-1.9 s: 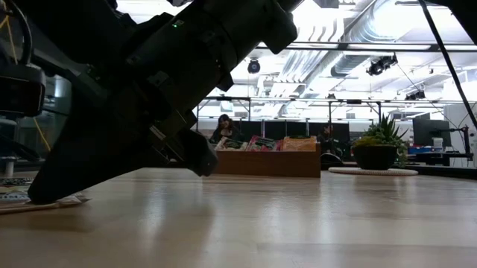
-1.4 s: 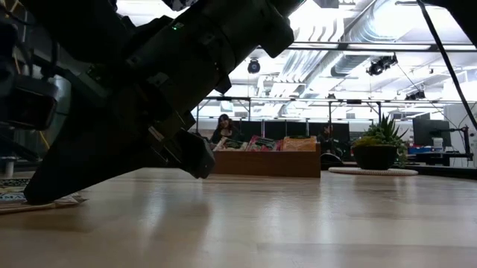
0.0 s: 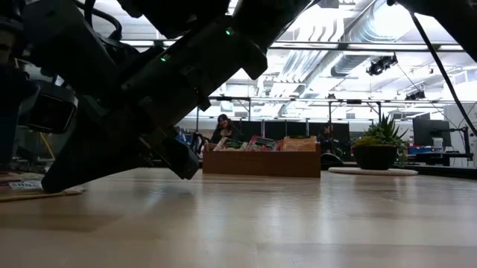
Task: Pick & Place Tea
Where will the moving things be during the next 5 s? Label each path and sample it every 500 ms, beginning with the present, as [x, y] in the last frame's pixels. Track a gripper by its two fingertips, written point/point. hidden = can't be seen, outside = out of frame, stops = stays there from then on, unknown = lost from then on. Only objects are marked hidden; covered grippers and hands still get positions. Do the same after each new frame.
beige and green tea packet: [28, 188] [36, 181] [45, 176] [139, 126] [195, 79] [210, 85] [224, 91] [225, 109] [225, 127] [227, 139] [227, 142]
robot's left gripper: outside outside [9, 172]/[9, 172] [112, 107]/[112, 107] [183, 66]/[183, 66] [210, 67]/[210, 67] [215, 80]/[215, 80] [216, 106]/[216, 106] [219, 124]/[219, 124] [221, 131]/[221, 131] [222, 130]/[222, 130]
robot's right gripper: [58, 182]/[58, 182] [52, 182]/[52, 182] [119, 124]/[119, 124] [226, 21]/[226, 21] [277, 33]/[277, 33] [323, 59]/[323, 59] [325, 63]/[325, 63] [335, 48]/[335, 48] [335, 53]/[335, 53] stops

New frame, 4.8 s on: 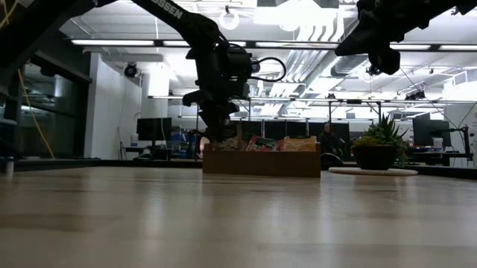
robot's left gripper: [221, 130]/[221, 130] [222, 130]/[221, 130] [231, 111]/[229, 108] [240, 45]/[239, 40] [219, 15]/[219, 14] [175, 3]/[175, 3] [148, 25]/[148, 25] [133, 32]/[133, 32] [131, 40]/[131, 40] [131, 46]/[131, 46] [132, 50]/[132, 50]
robot's right gripper: [335, 53]/[335, 53] [335, 53]/[335, 53] [337, 52]/[337, 52] [357, 39]/[357, 39] [361, 50]/[361, 50] [360, 44]/[360, 44] [362, 42]/[362, 42] [362, 40]/[362, 40] [363, 37]/[363, 37] [362, 47]/[362, 47] [365, 53]/[365, 53]

